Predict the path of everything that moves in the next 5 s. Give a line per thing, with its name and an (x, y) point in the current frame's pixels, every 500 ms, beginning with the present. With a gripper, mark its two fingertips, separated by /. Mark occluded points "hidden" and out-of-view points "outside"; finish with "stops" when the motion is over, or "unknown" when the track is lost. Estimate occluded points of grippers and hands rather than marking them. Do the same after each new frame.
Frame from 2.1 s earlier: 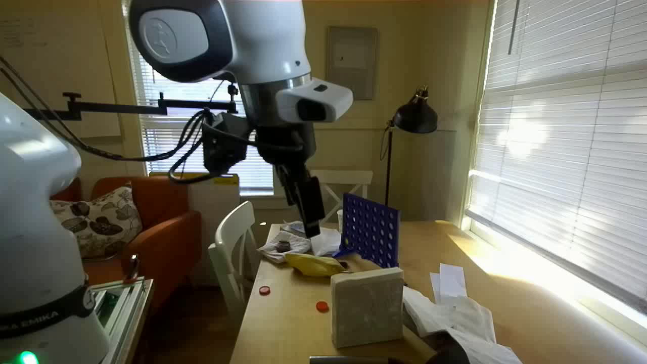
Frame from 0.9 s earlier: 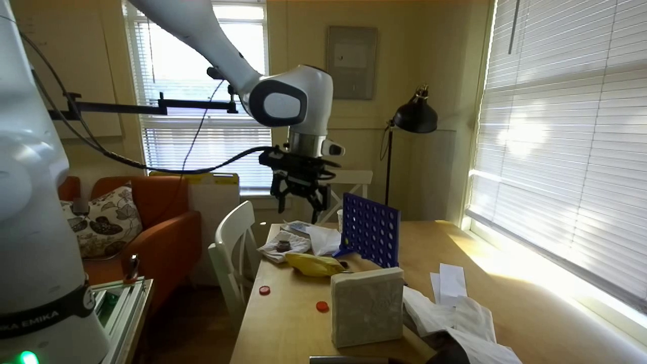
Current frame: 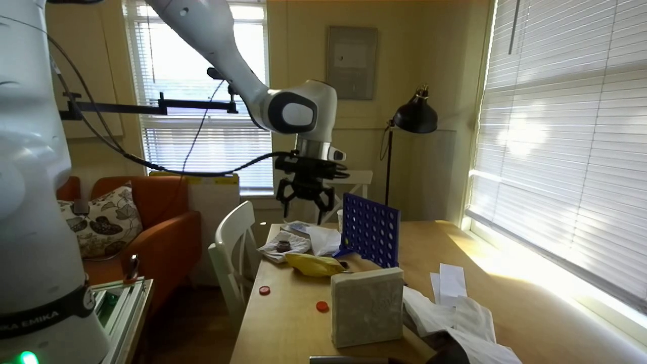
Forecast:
gripper: (319, 224)/(288, 218) (314, 223)/(288, 219) (310, 225)/(285, 220) (304, 225)/(280, 223) (293, 225)/(270, 226) (294, 236)/(271, 237) (302, 242)/(279, 245) (298, 241)/(276, 243) (301, 246)/(278, 248) (299, 241)/(277, 243) (297, 242)/(275, 243)

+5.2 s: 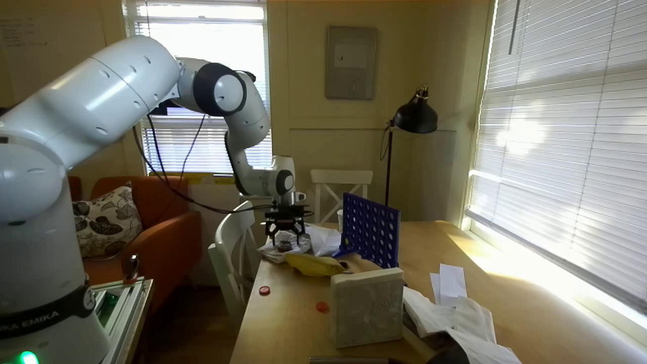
small brown block: (283, 246) (284, 246) (285, 246) (284, 242) (283, 233) (282, 230) (289, 231) (305, 237) (314, 241) (332, 250) (362, 247)
gripper: (298, 243)/(276, 244) (297, 245)/(277, 246) (293, 247)/(280, 247) (293, 243)/(279, 243) (293, 234)/(279, 234) (294, 230)/(281, 230) (298, 232)/(286, 232) (319, 242)/(308, 239) (321, 241)/(314, 237) (343, 264)/(339, 256) (371, 253)/(373, 245)

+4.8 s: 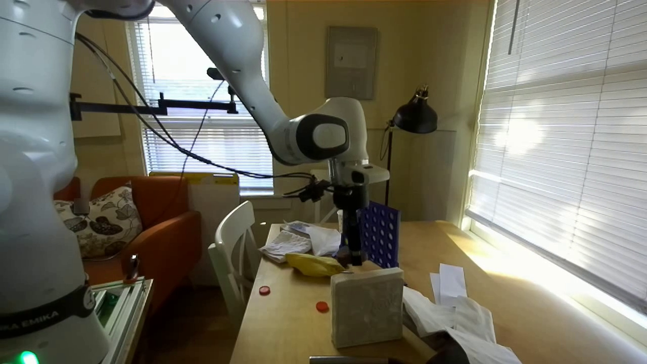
small brown block: (348, 258) (375, 247) (401, 246) (425, 247) (430, 253) (436, 263) (440, 283) (433, 303) (433, 312) stops
gripper: (359, 264)/(359, 255) (388, 252)/(391, 244) (398, 258)/(401, 250) (438, 256)/(434, 244) (441, 261)/(435, 249) (452, 271)/(443, 260) (456, 293)/(446, 282) (443, 315)/(434, 303) (442, 317)/(427, 298) (444, 278)/(428, 262) (416, 262)/(398, 247)

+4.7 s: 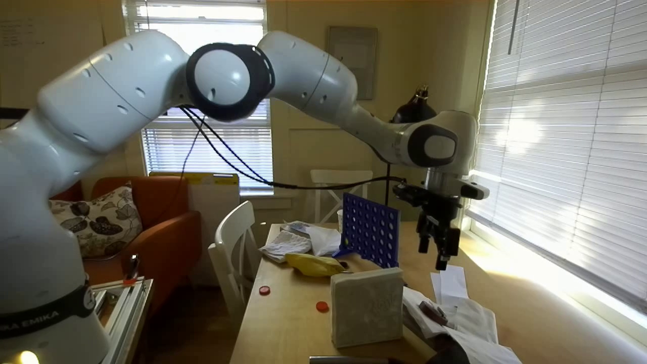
gripper: (441, 270)/(425, 255) (397, 260)/(377, 245) (367, 256)/(346, 243) (361, 254)/(340, 245) (351, 247)/(330, 243) (345, 240)/(323, 241) (342, 240)/(320, 241) (318, 240)/(301, 240) (308, 242)/(296, 243) (311, 243)/(298, 244) (311, 234)/(294, 234)

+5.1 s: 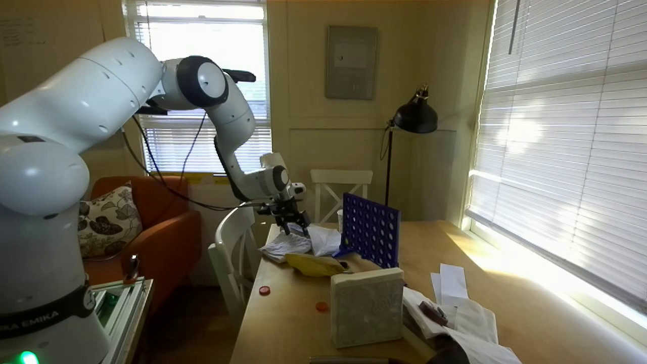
white waffle-weave towel: (284, 247) (284, 247) (284, 247) (284, 247) (284, 247) (286, 247) (288, 244) (282, 230) (276, 229) (279, 232) (291, 259)
gripper: (306, 234)/(289, 233) (292, 229)/(275, 228) (292, 230)/(275, 230) (295, 235)/(279, 235) (297, 236)/(282, 238) (294, 238)/(287, 239) (289, 234)/(289, 234) (281, 210)/(281, 211) (282, 203)/(282, 203) (285, 209)/(285, 210) (284, 210)/(284, 211)

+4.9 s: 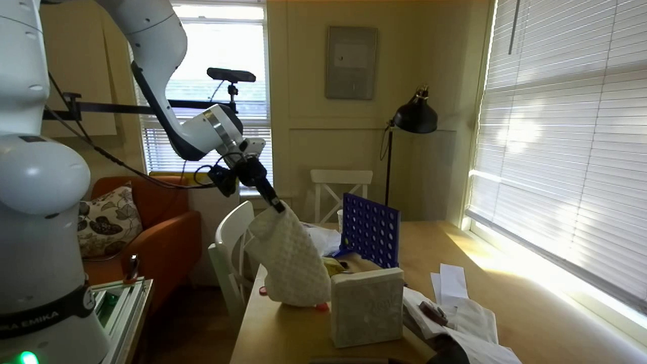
white waffle-weave towel: (290, 259) (295, 259) (294, 265) (287, 286) (279, 308) (273, 325) stops
gripper: (284, 210)/(284, 210) (293, 211)/(293, 211) (293, 220)/(293, 220) (276, 229)/(277, 230) (248, 209)/(261, 220) (254, 206)/(271, 223) (289, 242)/(297, 249) (283, 258)/(290, 257) (289, 264)/(296, 262) (289, 287)/(297, 279) (276, 293)/(286, 285)

